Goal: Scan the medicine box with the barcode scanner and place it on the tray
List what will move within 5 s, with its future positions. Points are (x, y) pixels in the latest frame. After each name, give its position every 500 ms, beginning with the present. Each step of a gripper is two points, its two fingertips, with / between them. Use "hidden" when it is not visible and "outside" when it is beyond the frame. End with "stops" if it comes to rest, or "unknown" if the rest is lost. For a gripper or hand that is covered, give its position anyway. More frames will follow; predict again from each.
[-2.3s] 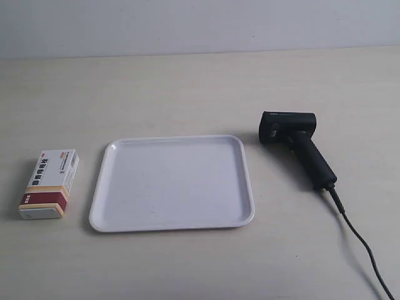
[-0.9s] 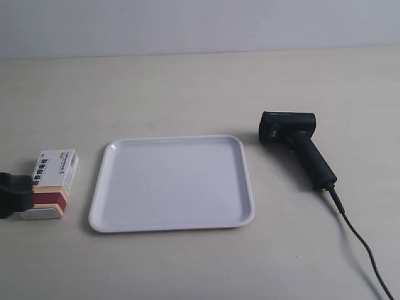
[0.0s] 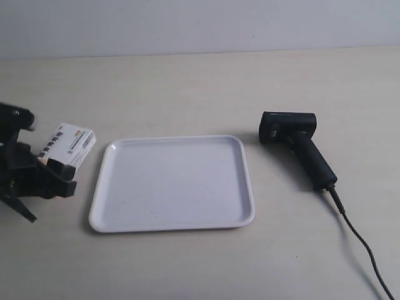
white and red medicine box: (62, 154) (153, 130) (168, 152) (159, 148) (151, 156) (151, 165) (152, 169) stops
black barcode scanner: (299, 146) (299, 146) (302, 144) (307, 146) (305, 140) (301, 145) (299, 151) stops
robot's left gripper: (44, 164)/(75, 174) (143, 119)/(152, 153) (162, 141)/(164, 173) (156, 138)/(160, 169) (145, 147)/(149, 177) (144, 157)/(151, 183) (141, 164)/(150, 188) (136, 152)/(150, 196) (132, 91)/(147, 115) (29, 93)/(31, 94) outside
robot's right gripper: outside (393, 137)/outside (279, 139)/(327, 131) (283, 137)/(313, 123) (281, 144)/(307, 122) (283, 141)/(312, 125) (281, 151)/(311, 138) (279, 150)/(313, 137) (307, 73)/(343, 63) outside outside

